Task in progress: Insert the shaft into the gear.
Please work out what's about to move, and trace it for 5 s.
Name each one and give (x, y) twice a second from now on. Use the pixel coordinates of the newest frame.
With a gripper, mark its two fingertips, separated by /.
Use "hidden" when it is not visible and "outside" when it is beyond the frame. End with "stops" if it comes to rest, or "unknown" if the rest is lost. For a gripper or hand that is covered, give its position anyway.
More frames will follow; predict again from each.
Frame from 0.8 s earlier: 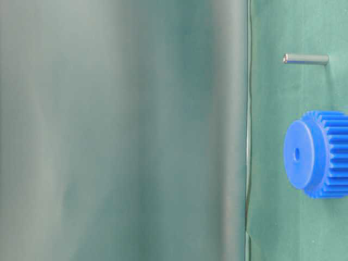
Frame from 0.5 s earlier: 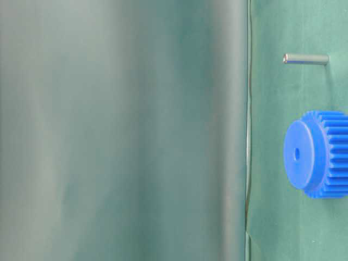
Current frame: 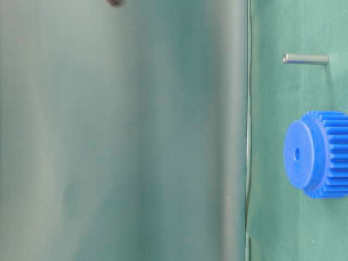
silver metal shaft: (306, 59) (306, 59) (306, 59) (305, 59) (302, 55) (263, 59) (233, 90) (236, 148) (270, 155) (297, 154) (307, 154)
black robot gripper: outside outside (292, 58)/(271, 59) (289, 65)/(280, 66) (284, 65)/(279, 66) (245, 68)/(241, 69) (214, 98)/(211, 99) (216, 156)/(214, 157) (252, 165)/(248, 164) (279, 163)/(275, 163) (291, 163)/(286, 163)

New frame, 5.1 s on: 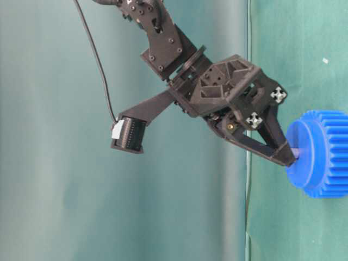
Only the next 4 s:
black robot gripper: (293, 163)/(288, 163) (294, 163)/(289, 163) (304, 171)/(276, 162) (239, 168)/(227, 161) (200, 146)/(192, 142) (166, 76)/(159, 81) outside outside outside

